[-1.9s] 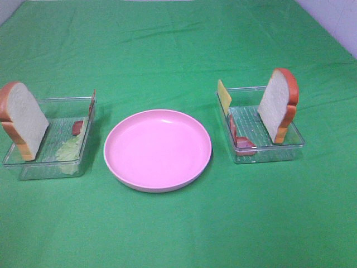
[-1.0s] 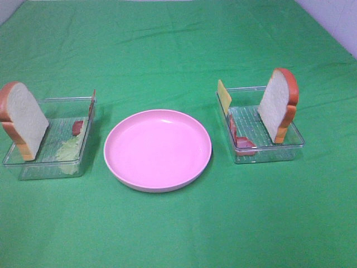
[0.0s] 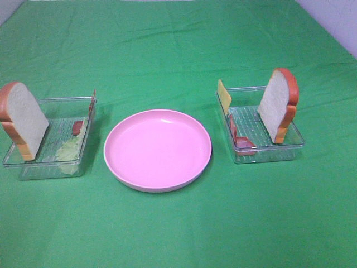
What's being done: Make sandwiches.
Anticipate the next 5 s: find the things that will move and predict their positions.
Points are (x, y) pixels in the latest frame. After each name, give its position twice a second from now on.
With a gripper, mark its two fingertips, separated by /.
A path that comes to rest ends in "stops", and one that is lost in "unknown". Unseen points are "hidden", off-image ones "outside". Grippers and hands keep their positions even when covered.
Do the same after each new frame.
bread slice: (23, 121) (23, 121) (23, 121) (23, 121) (23, 121) (23, 121) (23, 121) (22, 113) (12, 73) (44, 37) (105, 69)
left gripper: outside outside outside outside outside (0, 105)/(29, 106) (10, 106)/(25, 106) (8, 99)/(20, 98) (0, 54)/(3, 51) (17, 15)/(26, 9) (87, 56)/(97, 49)

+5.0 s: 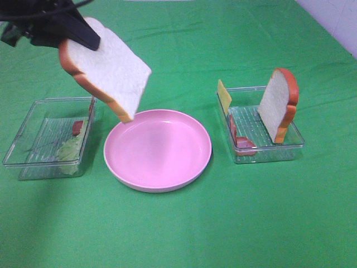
bread slice: (105, 69) (139, 104) (173, 138) (172, 139) (166, 144) (161, 150) (158, 153) stops
left gripper: (87, 56)/(97, 49) (124, 92)/(134, 86) (161, 127)/(172, 122) (159, 129)/(171, 124) (148, 134)/(173, 127) (129, 131)/(165, 128) (97, 124)/(140, 126) (72, 121)/(116, 128) (70, 128)/(109, 135) (68, 134)/(102, 142) (72, 137)/(93, 143)

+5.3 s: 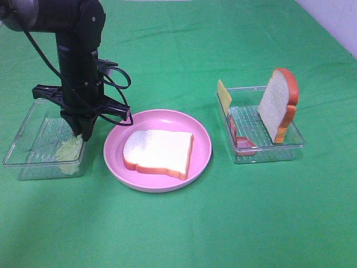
lettuce leaf: (71, 150) (78, 140) (97, 136) (127, 137) (157, 137) (163, 139) (160, 142) (157, 144) stops
left gripper: (79, 137)/(86, 141) (87, 127)/(93, 130) (102, 123)/(108, 126) (124, 124)/(129, 127) (145, 126)/(150, 128) (134, 112)/(149, 116) (111, 93)/(139, 99) (87, 76)/(128, 84) (60, 86)/(102, 91) (67, 98)/(98, 101) (80, 103)/(93, 104)

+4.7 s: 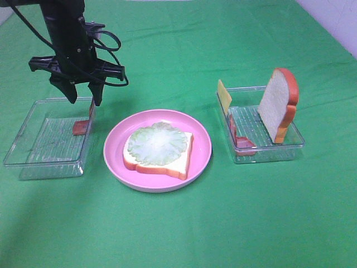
bacon strip: (86, 116) (85, 116) (91, 110) (138, 95) (186, 112) (176, 128) (155, 135) (150, 138) stops
left gripper: (73, 103)/(98, 106) (83, 101)/(91, 103) (89, 94)/(94, 95) (133, 78)/(139, 77) (181, 95)/(186, 94) (163, 111)/(168, 111) (134, 116)/(143, 118) (117, 103)/(157, 113) (95, 60)/(139, 70) (48, 44)/(79, 55) (0, 29)/(20, 39)

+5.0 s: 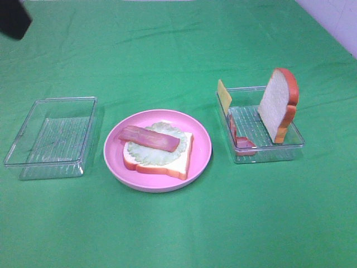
right gripper: outside outside outside outside outside (316, 72)/(356, 74) (258, 80)/(298, 81) (222, 105)/(256, 104) (220, 122)/(247, 119) (225, 130)/(245, 127) (233, 129)/(239, 126)

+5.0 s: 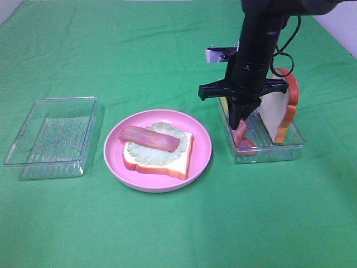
bacon strip: (242, 138) (241, 126) (237, 92) (165, 90) (122, 111) (120, 135) (141, 145) (143, 146) (145, 148) stops
right gripper: (233, 129)/(239, 126) (236, 117)/(241, 114) (236, 82)/(242, 79) (166, 76)/(171, 76) (121, 99)/(126, 99) (122, 122)/(127, 121) (153, 123)/(162, 122) (177, 105)/(195, 104) (202, 87)/(228, 86) (212, 88)/(240, 86) (212, 97)/(237, 93)

